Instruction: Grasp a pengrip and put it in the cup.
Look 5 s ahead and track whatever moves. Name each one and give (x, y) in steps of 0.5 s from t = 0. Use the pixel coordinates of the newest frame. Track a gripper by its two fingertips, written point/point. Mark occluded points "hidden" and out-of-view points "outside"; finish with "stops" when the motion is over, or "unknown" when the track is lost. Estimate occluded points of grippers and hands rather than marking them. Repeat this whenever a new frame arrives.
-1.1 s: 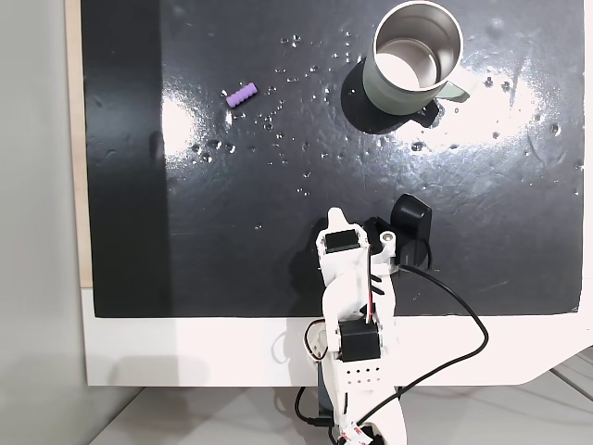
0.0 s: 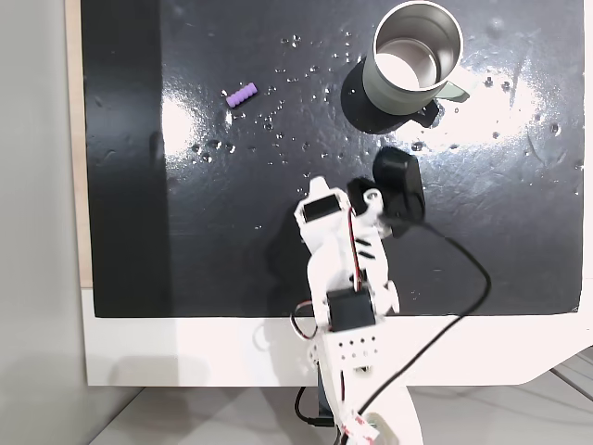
gripper: (326, 175)/(326, 175) (310, 123)/(310, 123) (284, 110)/(284, 110) (276, 74)/(269, 52) (244, 97)/(234, 74) (250, 108)/(246, 98) (256, 112)/(256, 111) (307, 59)/(306, 57) (391, 58)/(391, 57) (454, 20)/(454, 19) (431, 47)/(431, 24)

